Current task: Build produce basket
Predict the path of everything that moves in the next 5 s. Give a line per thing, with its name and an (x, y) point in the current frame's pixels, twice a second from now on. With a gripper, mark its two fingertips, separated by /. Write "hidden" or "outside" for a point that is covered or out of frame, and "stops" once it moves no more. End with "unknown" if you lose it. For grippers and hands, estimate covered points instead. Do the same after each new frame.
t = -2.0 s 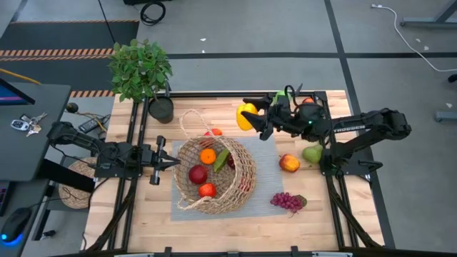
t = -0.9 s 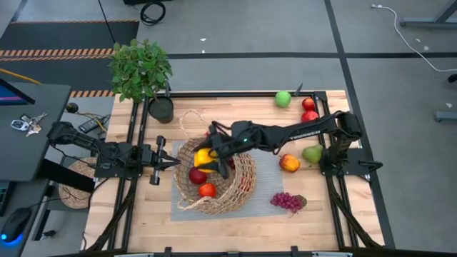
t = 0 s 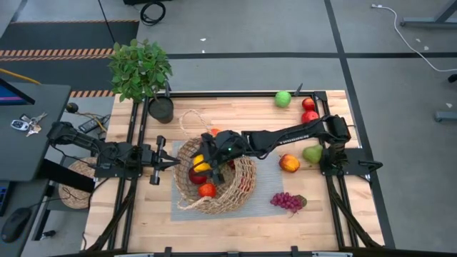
yellow bell pepper: (202, 163) (204, 163) (225, 174) stops
right gripper: (190, 157)/(193, 173) (193, 156)/(197, 173) (195, 145)/(200, 171) (215, 118)/(214, 141) (253, 129)/(249, 148) (265, 136)/(260, 152) (271, 134)/(266, 150) (270, 134)/(265, 150) (272, 141)/(267, 156) (281, 148)/(276, 162) (286, 153)/(280, 168)

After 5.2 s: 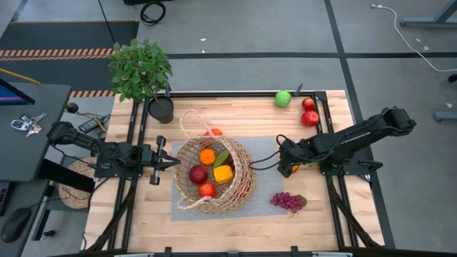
red-yellow pomegranate: (289, 163) (288, 165) (288, 165) (285, 163) (271, 153) (265, 140) (260, 133) (255, 125) (252, 118) stops
right gripper: (287, 154)/(281, 170) (288, 156)/(282, 171) (288, 156)/(282, 171) (284, 155)/(278, 170) (267, 146)/(261, 158) (258, 133)/(250, 141) (255, 126)/(249, 137) (253, 119)/(248, 133) (251, 115)/(246, 129) (251, 118)/(245, 127) (253, 110)/(247, 127)

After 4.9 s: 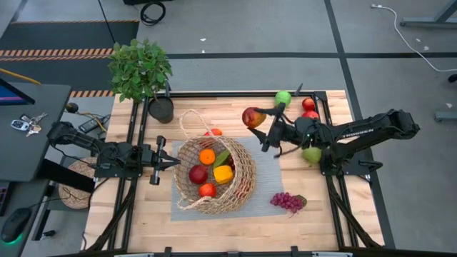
red-yellow pomegranate: (253, 117) (250, 122) (251, 130) (252, 140) (255, 137) (258, 114) (253, 119) (238, 133) (222, 148) (205, 162) (207, 163)
right gripper: (253, 109)/(247, 128) (252, 112)/(246, 124) (252, 119)/(250, 133) (251, 128)/(256, 145) (254, 125)/(257, 143) (262, 105)/(253, 120) (254, 110)/(245, 127) (237, 125)/(232, 142) (218, 139)/(218, 156) (199, 154)/(204, 171) (199, 153)/(204, 174)

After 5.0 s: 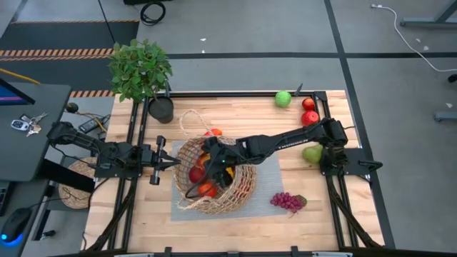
yellow bell pepper: (224, 176) (223, 191) stops
red-yellow pomegranate: (207, 163) (219, 169) stops
right gripper: (199, 153)/(204, 174) (198, 145)/(202, 172) (223, 115)/(219, 139) (247, 100)/(239, 120) (263, 97)/(253, 112) (268, 97)/(260, 112) (270, 97)/(263, 111) (274, 96)/(266, 109) (281, 94)/(271, 104) (286, 93)/(275, 105) (288, 94)/(278, 106)

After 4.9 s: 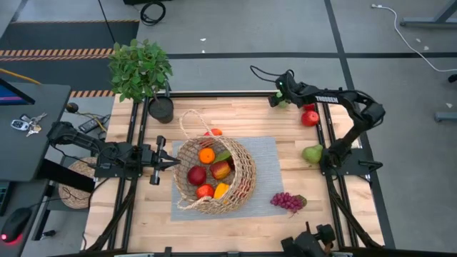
green apple: (283, 99) (283, 101) (273, 101) (256, 114) (238, 128) (235, 137) (235, 135) (236, 135) (234, 139) (233, 140) (239, 121)
right gripper: (288, 94)/(278, 106) (288, 94)/(278, 106) (277, 94)/(268, 106) (257, 105)/(251, 122) (237, 116)/(233, 138) (232, 131)/(231, 147) (234, 132)/(231, 146) (234, 129)/(231, 147) (232, 131)/(231, 152) (231, 130)/(231, 153) (239, 110)/(231, 130)

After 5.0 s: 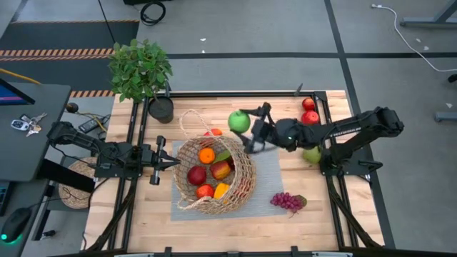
green apple: (239, 121) (239, 118) (237, 116) (233, 119) (228, 122) (224, 125) (212, 132) (205, 143) (199, 153) (196, 158) (196, 161)
right gripper: (239, 110)/(231, 130) (239, 105)/(230, 124) (237, 104)/(228, 123) (232, 106)/(225, 127) (227, 109)/(221, 130) (221, 112)/(218, 134) (208, 120)/(207, 142) (199, 131)/(201, 155) (193, 141)/(196, 164) (190, 148)/(192, 169) (188, 151)/(191, 172)

